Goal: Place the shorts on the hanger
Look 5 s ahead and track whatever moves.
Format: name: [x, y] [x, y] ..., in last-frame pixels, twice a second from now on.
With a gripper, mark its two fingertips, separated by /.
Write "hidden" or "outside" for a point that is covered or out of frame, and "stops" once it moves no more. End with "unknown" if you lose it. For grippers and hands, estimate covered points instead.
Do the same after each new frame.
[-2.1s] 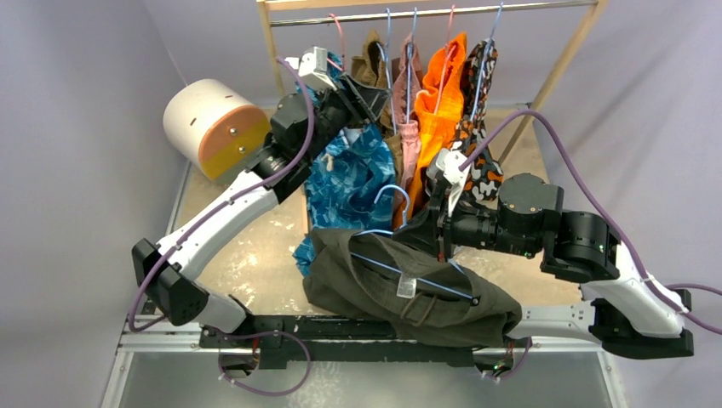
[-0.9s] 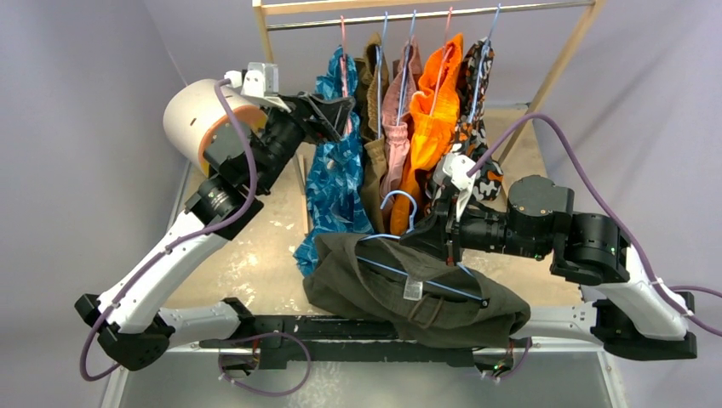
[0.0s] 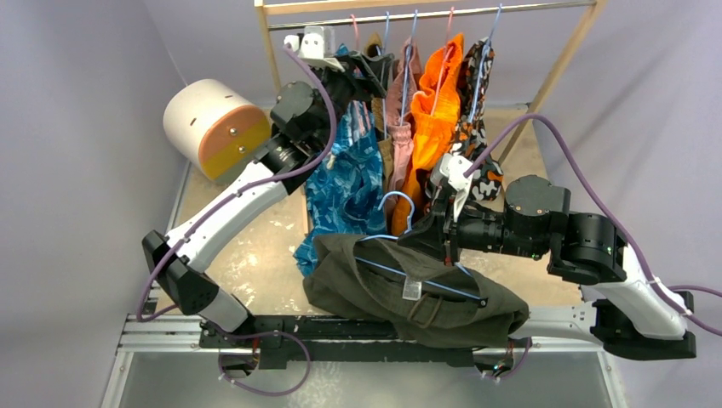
olive green shorts: [411, 291] [412, 291] [413, 291] [414, 291] [403, 283] [376, 263] [365, 243] [371, 228] [378, 218] [367, 203] [342, 182]
light blue wire hanger: [412, 259] [414, 260] [416, 260] [416, 260] [403, 248] [378, 221] [378, 204] [382, 185] [379, 162] [366, 141] [344, 121]
blue patterned shorts: [343, 175] [352, 175] [359, 175] [359, 175] [357, 175] [359, 175] [359, 175] [358, 175] [357, 176] [358, 179] [361, 183]
pink wire hanger: [360, 81] [391, 79] [407, 77] [404, 77] [395, 77] stops
brown shorts: [381, 128] [394, 128] [405, 128] stops
light blue wire hanger: [385, 77] [397, 77] [415, 74] [414, 74] stops
pink shorts: [402, 124] [412, 125] [421, 125] [420, 126] stops
robot's left gripper: [361, 52]/[390, 54] [397, 46]/[422, 50] [418, 41]/[439, 45] [420, 50]/[441, 54] [363, 48]/[389, 55] [148, 94]/[153, 94] [134, 127]/[146, 116] [151, 139]/[169, 125] [163, 145]/[184, 130] [175, 155]/[197, 140] [181, 159]/[203, 145]
robot's right gripper: [398, 237]/[398, 236] [401, 237]/[401, 237] [403, 238]/[403, 237] [406, 238]/[406, 237] [393, 239]/[393, 239] [374, 166]/[374, 165] [366, 173]/[366, 172] [343, 153]/[343, 153] [375, 125]/[375, 125] [356, 89]/[356, 89] [344, 92]/[344, 92]

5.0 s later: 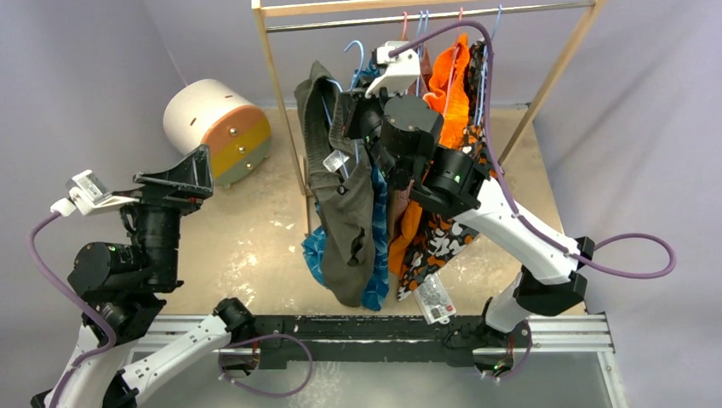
olive green shorts: [341, 180] [331, 152] [328, 150] [324, 145] [322, 132] [321, 134] [320, 140] [328, 145] [333, 148] stops
light blue wire hanger: [343, 119] [336, 102] [331, 101] [324, 94] [325, 83] [321, 84] [316, 88] [326, 89] stops
robot's left gripper: [182, 159]/[204, 145] [191, 161]/[214, 148] [204, 165]/[228, 153] [205, 168]/[229, 156] [206, 169]/[230, 157] [208, 169]/[233, 157] [212, 170]/[238, 159] [215, 170]/[241, 159] [221, 175]/[245, 163] [221, 184]/[245, 172] [221, 187]/[244, 175]
robot's right gripper: [344, 92]/[344, 91] [342, 69]/[342, 69] [338, 75]/[338, 75] [332, 65]/[332, 65] [334, 52]/[334, 52] [329, 53]/[329, 53] [319, 62]/[320, 62] [316, 62]/[335, 62] [327, 84]/[351, 79] [319, 107]/[341, 101] [324, 104]/[325, 104]

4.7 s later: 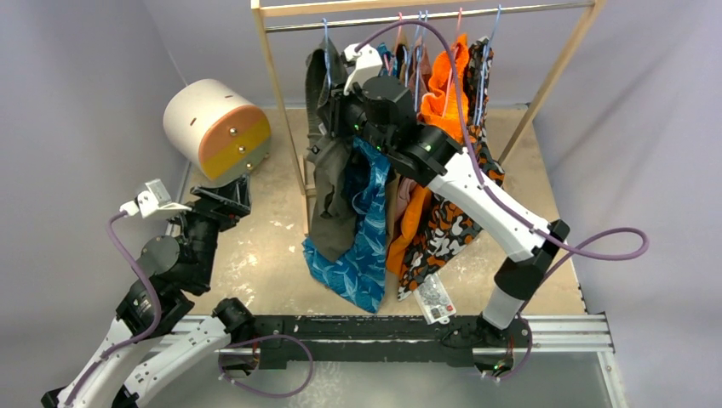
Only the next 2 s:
robot's left gripper: [222, 186]/[245, 173] [221, 187]/[244, 175] [224, 188]/[246, 175] [225, 208]/[253, 193] [230, 221]/[262, 204]
robot's right gripper: [320, 110]/[327, 107] [323, 99]/[325, 99] [318, 118]/[343, 112] [390, 140]/[422, 129] [437, 156]/[474, 154]

